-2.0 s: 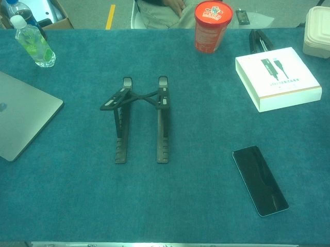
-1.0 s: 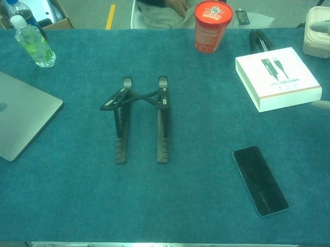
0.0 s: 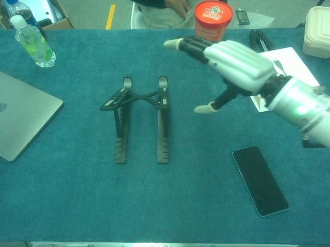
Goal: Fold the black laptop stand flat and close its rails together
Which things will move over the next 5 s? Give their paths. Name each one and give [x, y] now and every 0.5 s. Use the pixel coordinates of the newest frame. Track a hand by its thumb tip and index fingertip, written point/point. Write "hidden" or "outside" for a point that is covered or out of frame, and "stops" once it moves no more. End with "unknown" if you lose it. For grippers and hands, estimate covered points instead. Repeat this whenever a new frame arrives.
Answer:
black laptop stand: [140, 116] [140, 116] [138, 113] [138, 107] [140, 97] [141, 88] [140, 86] stops
left robot hand: outside outside outside outside outside outside [5, 109]/[15, 58] [32, 123]/[64, 77] [70, 119]/[106, 77] [92, 112]/[130, 75] [99, 114]/[137, 78]
right robot hand: [195, 110]/[164, 45] [161, 119]/[126, 63] [150, 107]/[116, 49] [149, 85]/[118, 23] [154, 59]/[129, 2] [158, 41]/[137, 0] [153, 35]/[131, 0] [152, 34]/[130, 0] stops

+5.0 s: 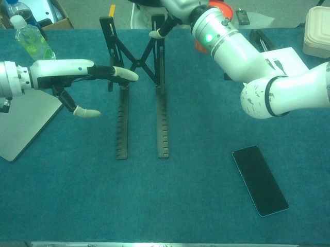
left robot hand: [99, 114]/[137, 78] [103, 114]/[138, 81] [109, 111]/[140, 80] [113, 107]/[141, 76] [118, 105]/[143, 74] [119, 104]/[143, 74] [110, 102]/[135, 72] [100, 99]/[124, 68] [96, 99]/[120, 67] [92, 94]/[116, 62] [89, 89]/[112, 58]
right robot hand: [150, 34]/[128, 0] [154, 38]/[131, 0] [156, 37]/[135, 0] [162, 34]/[143, 0] [177, 32]/[158, 0] [190, 34]/[171, 0] [186, 42]/[167, 0] [181, 56]/[162, 2] [180, 68]/[162, 8] [184, 87]/[163, 35] [181, 102]/[160, 57]

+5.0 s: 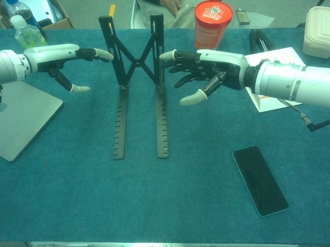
black laptop stand: [139, 85] [139, 85] [139, 85] [139, 85] [139, 85] [139, 85] [139, 85] [139, 85] [139, 86] [139, 96] [140, 116]
left robot hand: [89, 89]/[112, 58] [86, 86]/[110, 54] [86, 86]/[109, 53] [86, 86]/[110, 54] [85, 86]/[109, 54] [80, 84]/[103, 51] [70, 79]/[92, 45] [60, 71]/[79, 36] [51, 68]/[70, 31] [46, 66]/[64, 30] [45, 68]/[64, 30]
right robot hand: [181, 102]/[160, 57] [173, 105]/[154, 63] [170, 99]/[155, 60] [173, 98]/[158, 60] [175, 93]/[161, 56] [186, 91]/[168, 49] [207, 77]/[189, 30] [208, 57]/[193, 8] [182, 61]/[168, 14] [180, 84]/[163, 35] [199, 105]/[171, 54]

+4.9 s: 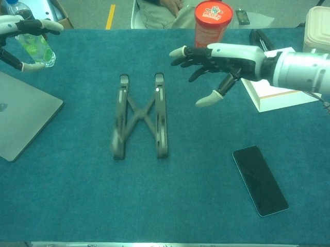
left robot hand: [44, 66]/[62, 28] [47, 74]/[70, 35] [65, 89]/[91, 53] [83, 98]/[108, 64] [99, 104]/[123, 71] [107, 105]/[130, 74] [106, 103]/[128, 72] [108, 107]/[129, 75] [106, 108]/[127, 76] [105, 108]/[125, 77] [109, 111]/[128, 79]
right robot hand: [197, 104]/[170, 55] [207, 108]/[174, 52] [210, 107]/[174, 52] [208, 112]/[168, 63] [197, 119]/[157, 75] [188, 124]/[149, 84] [183, 124]/[143, 89] [178, 125]/[138, 93] [175, 125]/[135, 95] [168, 125]/[127, 96] [168, 125]/[126, 95]

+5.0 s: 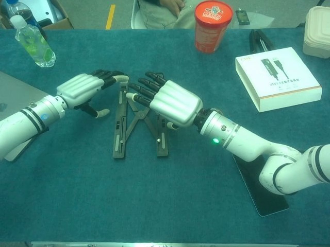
black laptop stand: [141, 117] [140, 116] [138, 116] [136, 117] [133, 118] stops
left robot hand: [109, 111]/[128, 79] [111, 114]/[130, 81] [112, 115]/[133, 83] [114, 118]/[134, 85] [107, 113]/[125, 80] [77, 92]/[91, 53] [48, 77]/[57, 33] [27, 72]/[33, 25] [22, 71]/[27, 24] stops
right robot hand: [168, 125]/[126, 95] [167, 123]/[125, 95] [163, 123]/[120, 93] [158, 123]/[115, 93] [154, 123]/[111, 92] [156, 122]/[110, 90] [156, 124]/[106, 98] [155, 128]/[104, 113] [155, 130]/[106, 118] [152, 130]/[103, 118] [149, 133]/[99, 117]

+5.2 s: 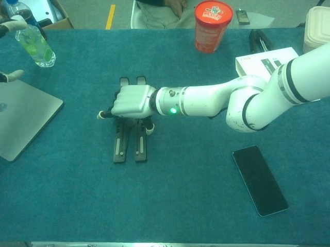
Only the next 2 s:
left robot hand: [23, 72]/[27, 25] [24, 73]/[28, 26] [25, 72]/[29, 25] [17, 72]/[22, 24] [2, 75]/[4, 25]
right robot hand: [147, 134]/[98, 117] [146, 134]/[97, 116] [154, 127]/[106, 101] [201, 94]/[164, 46] [265, 79]/[241, 15]

